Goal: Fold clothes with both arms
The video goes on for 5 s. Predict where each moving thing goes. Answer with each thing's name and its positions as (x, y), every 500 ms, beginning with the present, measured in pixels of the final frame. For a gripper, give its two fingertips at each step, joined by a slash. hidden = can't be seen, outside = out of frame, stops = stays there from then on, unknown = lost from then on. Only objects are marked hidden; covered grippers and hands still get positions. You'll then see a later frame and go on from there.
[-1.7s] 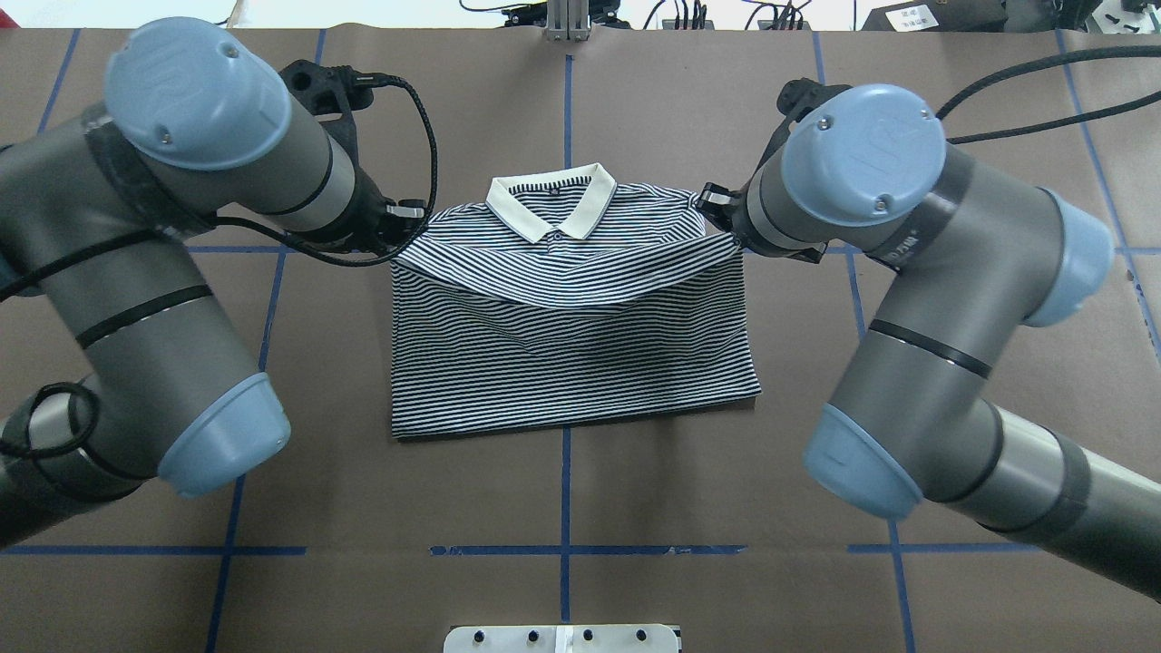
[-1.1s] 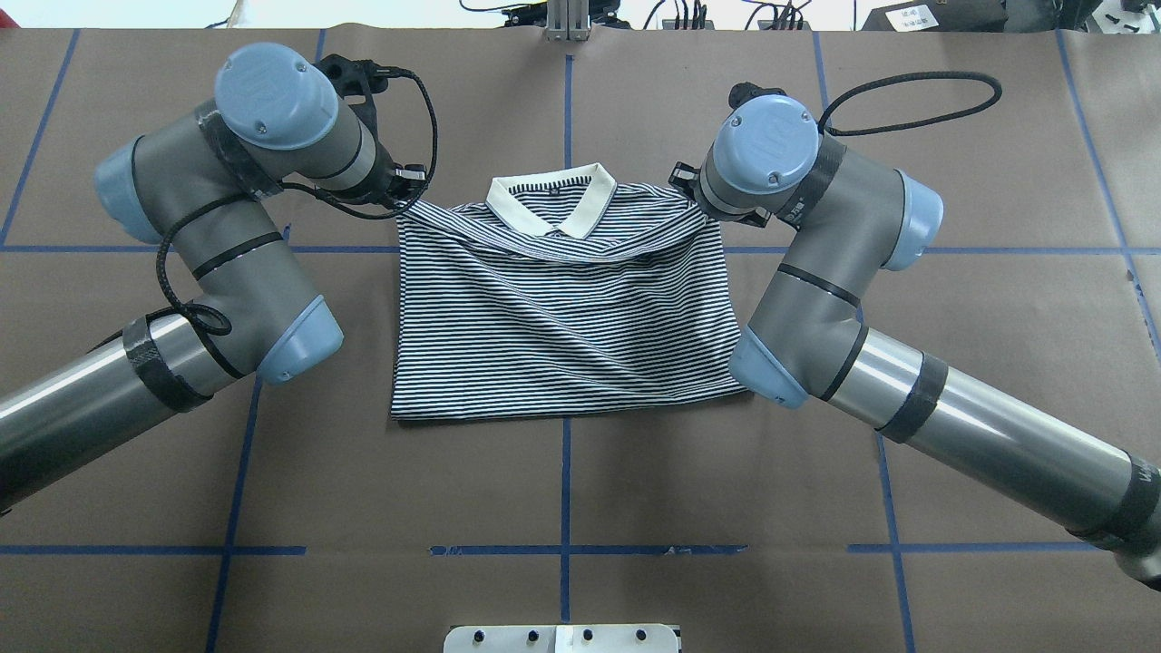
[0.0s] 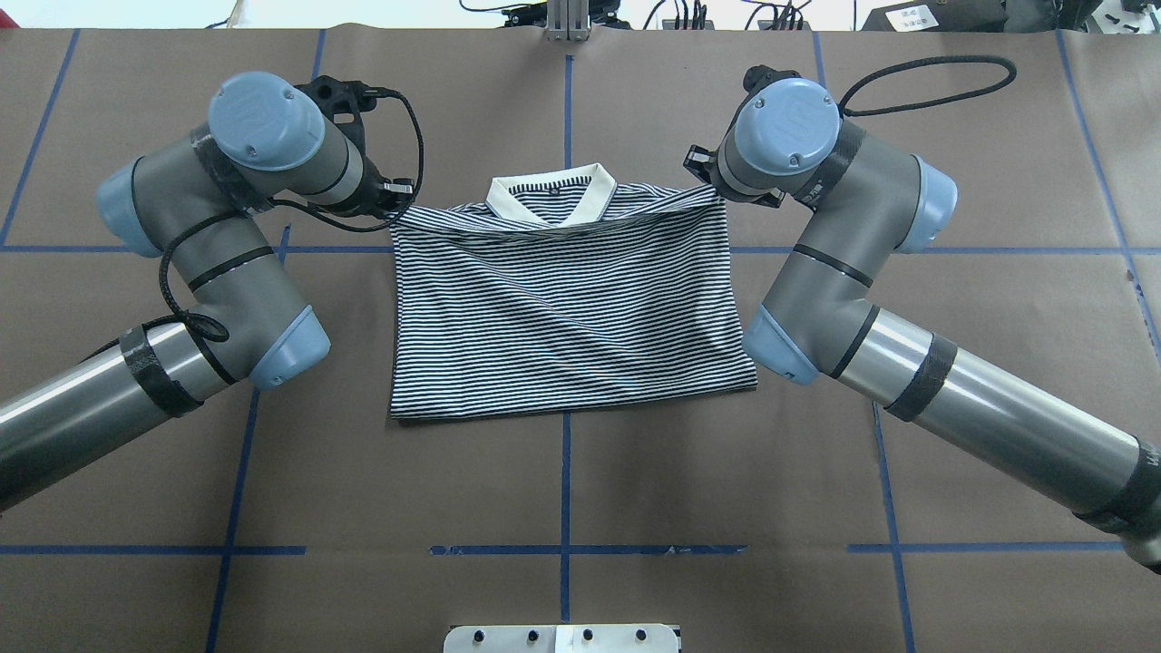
robot's left gripper: (385, 212)/(386, 212) (387, 207)/(387, 207) (385, 212)/(385, 211) (380, 219)/(381, 219) (376, 231)/(376, 231) (387, 250)/(387, 250) (376, 246)/(396, 248) (327, 275)/(392, 283) (344, 371)/(399, 368) (386, 393)/(420, 389) (392, 400)/(424, 396)
robot's right gripper: (722, 190)/(723, 190) (717, 177)/(719, 178) (722, 175)/(723, 175) (729, 182)/(730, 183) (731, 193)/(732, 193) (721, 210)/(722, 210) (710, 201)/(737, 209) (751, 187)/(815, 195) (763, 190)/(828, 197) stops

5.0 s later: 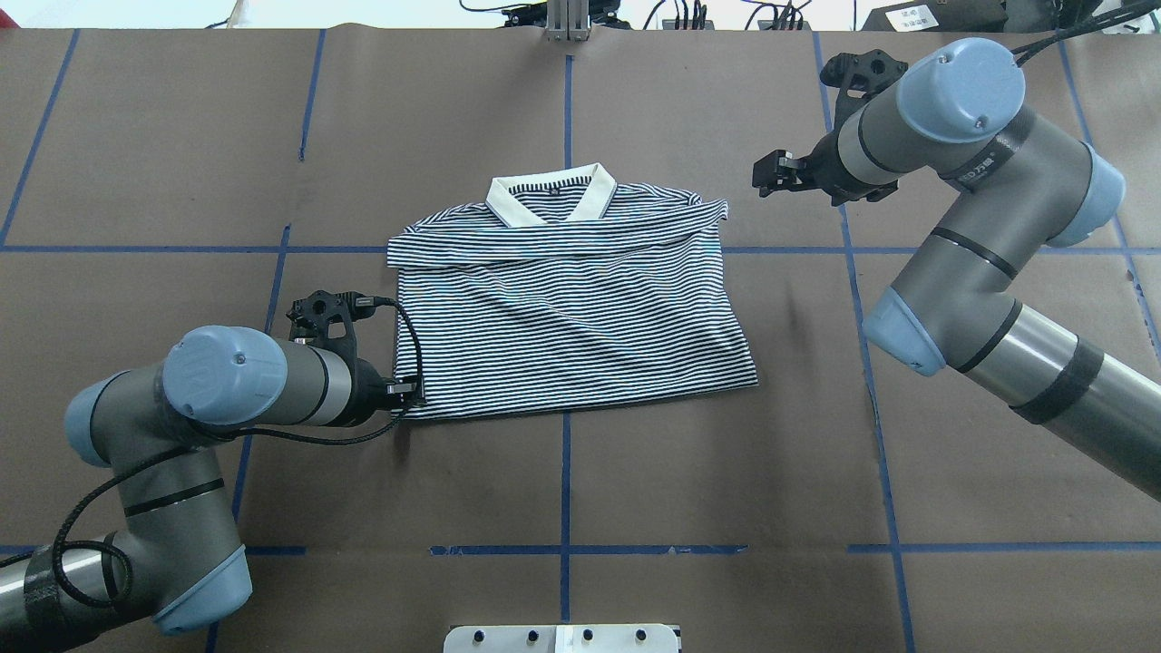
striped polo shirt: (568, 303) (556, 297) (544, 292) (522, 279) (435, 222) (434, 221) (434, 221) (434, 221) (434, 221) (434, 221) (490, 243)
robot's left gripper: (392, 400)/(424, 397) (408, 400)/(410, 399) (362, 335)/(363, 335) (298, 166)/(299, 166) (304, 85)/(310, 86) (244, 70)/(296, 86) (238, 66)/(298, 86) (242, 64)/(301, 83) stops
robot's right gripper: (764, 190)/(830, 199) (764, 190)/(830, 198) (764, 190)/(829, 198) (763, 190)/(828, 199) (751, 190)/(816, 201) (657, 159)/(715, 180) (577, 160)/(608, 178) (548, 183)/(579, 202) (549, 198)/(580, 216) (561, 208)/(564, 209) (610, 234)/(613, 235)

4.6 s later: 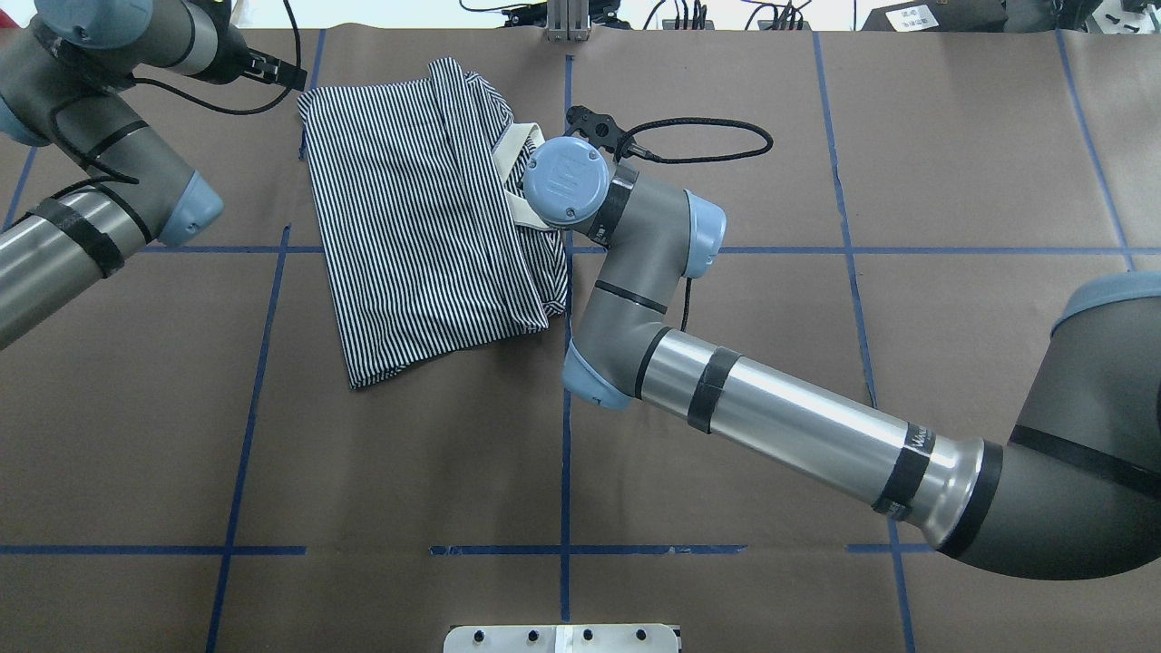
striped polo shirt: (434, 221) (503, 249) (557, 271) (566, 278) stops
robot's left gripper: (242, 64)/(302, 83) (251, 66)/(311, 84) (254, 72)/(313, 91) (258, 79)/(317, 97) (262, 87)/(321, 105) (267, 90)/(325, 107) stops
robot's right gripper: (563, 209)/(566, 210) (628, 246)/(630, 248) (694, 304)/(697, 305) (706, 309)/(735, 318) (682, 332)/(755, 336) (619, 392)/(690, 385) (611, 419)/(658, 406) (619, 428)/(652, 416) (613, 432)/(645, 417) (601, 431)/(629, 417) (610, 428)/(622, 421)

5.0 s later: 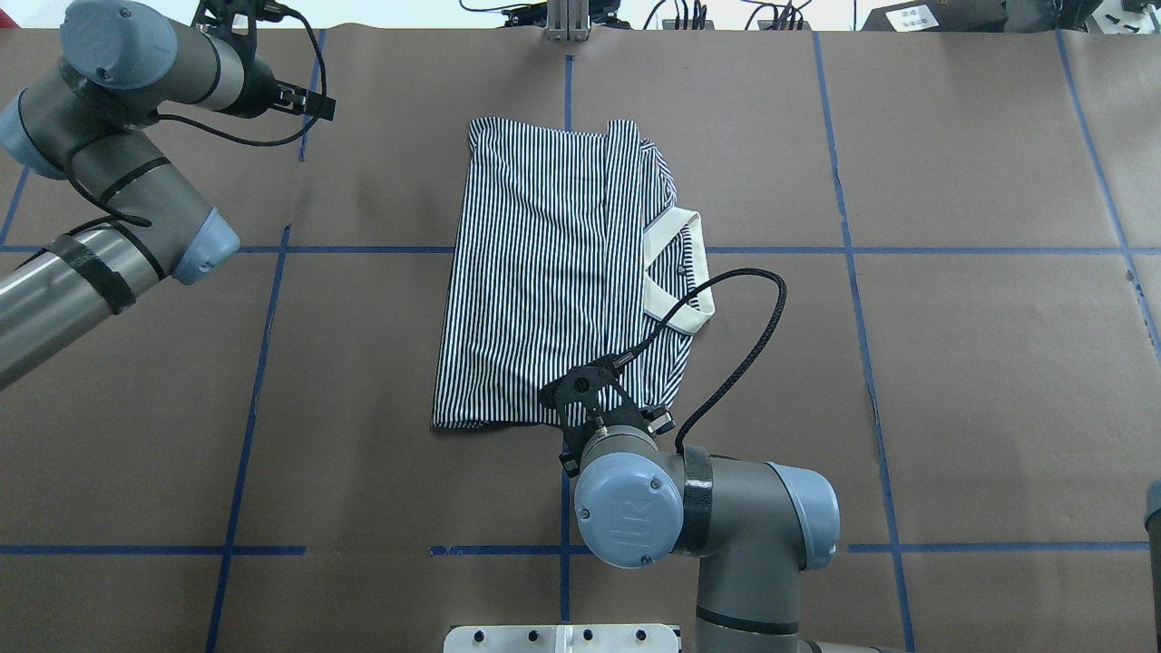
robot's left gripper: (273, 97)/(331, 113) (273, 97)/(331, 113) (282, 102)/(340, 117) (288, 106)/(345, 121) (290, 108)/(347, 124) stops
robot's right gripper: (610, 427)/(622, 421) (621, 419)/(621, 418) (665, 418)/(665, 418) (699, 436)/(700, 435) (675, 437)/(715, 423) (652, 409)/(708, 390) (659, 384)/(690, 373) (652, 367)/(680, 357) (644, 369)/(672, 359) (650, 373)/(677, 364) (648, 379)/(676, 369)

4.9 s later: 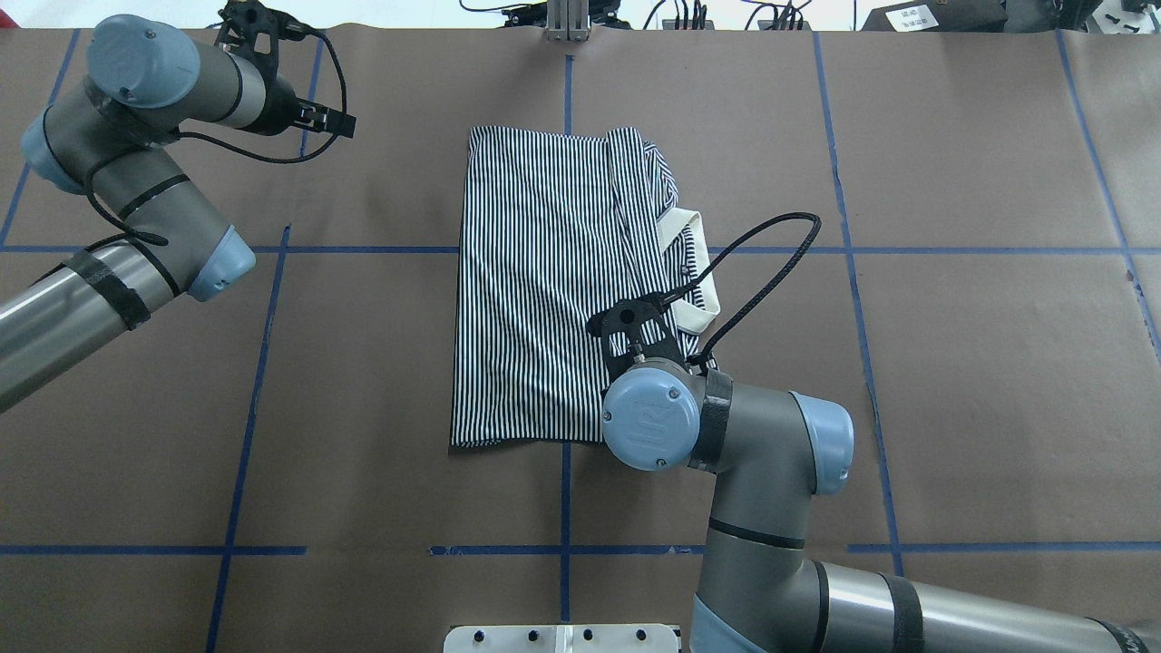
robot's right gripper: (649, 377)/(676, 367) (652, 381)/(676, 372) (663, 376)/(683, 368) (680, 370)/(700, 363) (720, 376)/(741, 368) (705, 367)/(734, 357) (644, 318)/(676, 309) (635, 310)/(678, 297) (652, 300)/(691, 287) (698, 284)/(736, 270) (736, 265)/(775, 249)

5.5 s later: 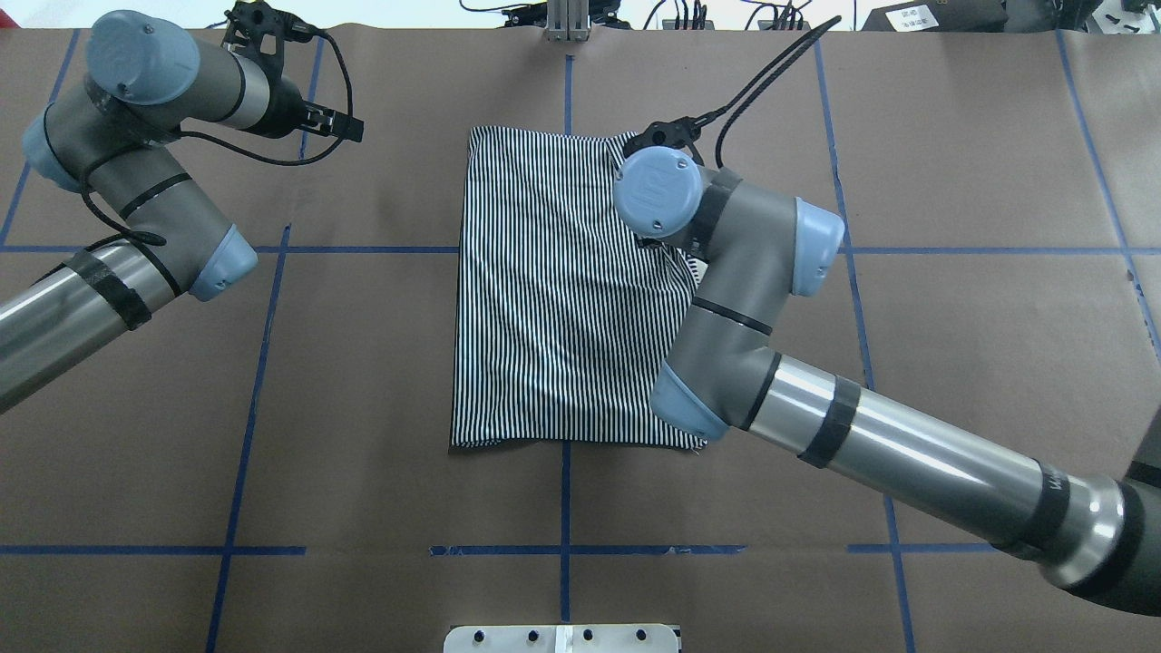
striped polo shirt: (579, 290) (579, 290) (579, 290) (579, 290) (598, 280) (620, 270) (631, 265) stops
robot's left gripper: (304, 119)/(360, 134) (308, 121)/(364, 136) (310, 122)/(365, 138) (309, 123)/(365, 138) (310, 123)/(365, 138) (310, 122)/(366, 137) (311, 121)/(366, 137) (312, 119)/(368, 135) (333, 132)/(389, 141) (405, 234)/(462, 229) (482, 333)/(518, 317)
robot's right gripper: (682, 236)/(723, 222) (645, 226)/(685, 212) (646, 233)/(684, 217) (640, 233)/(678, 217) (658, 225)/(695, 208) (722, 194)/(760, 176) (746, 174)/(787, 156) (770, 160)/(812, 143) (743, 164)/(806, 150) (739, 225)/(808, 237) (705, 270)/(767, 305)

